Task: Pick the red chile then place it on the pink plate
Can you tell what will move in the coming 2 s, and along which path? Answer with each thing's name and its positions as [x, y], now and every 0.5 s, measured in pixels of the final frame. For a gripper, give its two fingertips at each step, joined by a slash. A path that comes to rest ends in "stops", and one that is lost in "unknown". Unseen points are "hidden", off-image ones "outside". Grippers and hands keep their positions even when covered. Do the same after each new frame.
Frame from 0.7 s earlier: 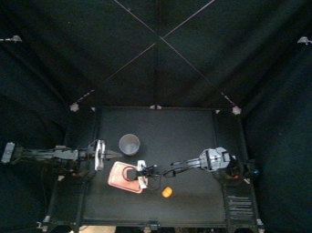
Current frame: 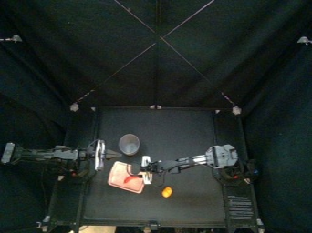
right gripper: [131, 166]/[133, 176] [155, 157]/[156, 166] [182, 151]/[182, 159] [190, 149]/[190, 156] [191, 148]/[191, 155]

